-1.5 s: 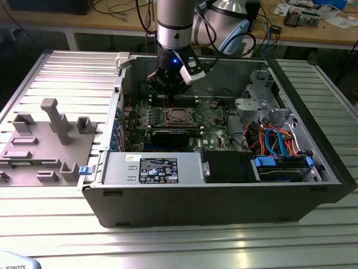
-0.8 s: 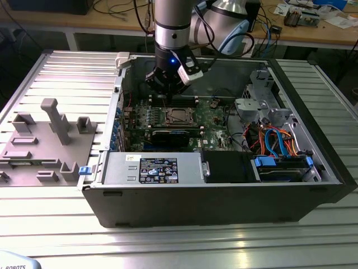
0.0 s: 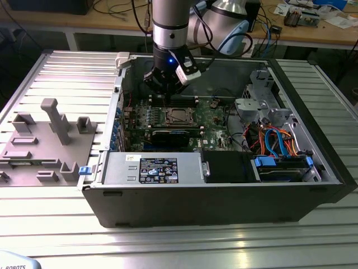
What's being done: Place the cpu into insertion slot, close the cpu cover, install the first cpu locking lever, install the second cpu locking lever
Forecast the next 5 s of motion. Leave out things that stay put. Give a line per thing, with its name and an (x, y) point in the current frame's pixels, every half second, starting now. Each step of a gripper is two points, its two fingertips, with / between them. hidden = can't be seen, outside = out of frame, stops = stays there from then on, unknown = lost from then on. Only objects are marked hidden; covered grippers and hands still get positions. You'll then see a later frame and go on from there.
gripper: (167, 104)/(167, 104) (165, 104)/(165, 104) (164, 104)/(164, 104) (163, 104)/(163, 104) (162, 104)/(162, 104) (162, 104)/(162, 104) (161, 104)/(161, 104) (161, 104)/(160, 104) (160, 104)/(159, 104) (158, 103)/(158, 103) (158, 100)/(157, 100)

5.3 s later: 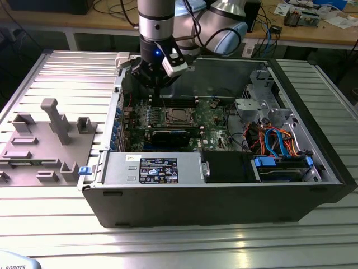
metal cpu locking lever: (164, 103) (164, 103) (164, 103) (164, 103) (164, 102) (164, 102) (164, 101) (165, 101) (166, 101) (166, 100) (173, 101)
gripper: (157, 98)/(157, 98) (157, 96)/(156, 96) (156, 93)/(156, 93) (156, 93)/(156, 93) (156, 93)/(156, 93) (158, 93)/(158, 93) (160, 93)/(160, 93) (161, 93)/(161, 93) (163, 93)/(163, 93) stops

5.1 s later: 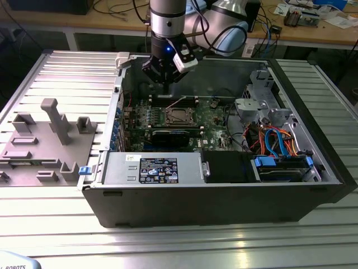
gripper: (166, 93)/(166, 93) (167, 93)/(167, 93) (169, 93)/(169, 93) (171, 93)/(171, 93) (172, 93)/(172, 93) (173, 93)/(173, 93) (174, 93)/(173, 93) (174, 93)/(174, 93) stops

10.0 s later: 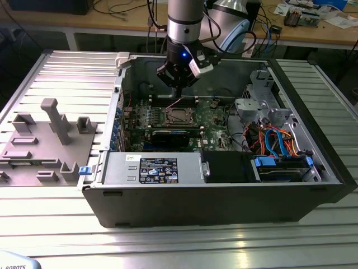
gripper: (178, 97)/(178, 97) (178, 97)/(178, 97) (178, 98)/(178, 98) (178, 100)/(177, 100) (175, 100)/(175, 100) (174, 100)/(174, 100) (174, 100)/(174, 100) (174, 101)/(173, 101) (171, 101)/(171, 101) stops

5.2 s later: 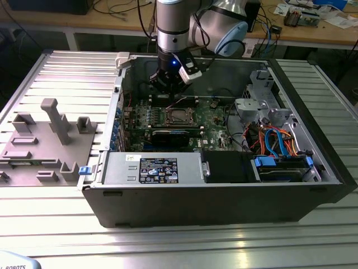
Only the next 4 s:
gripper: (171, 103)/(171, 103) (172, 104)/(172, 104) (175, 105)/(175, 105) (178, 106)/(178, 106) stops

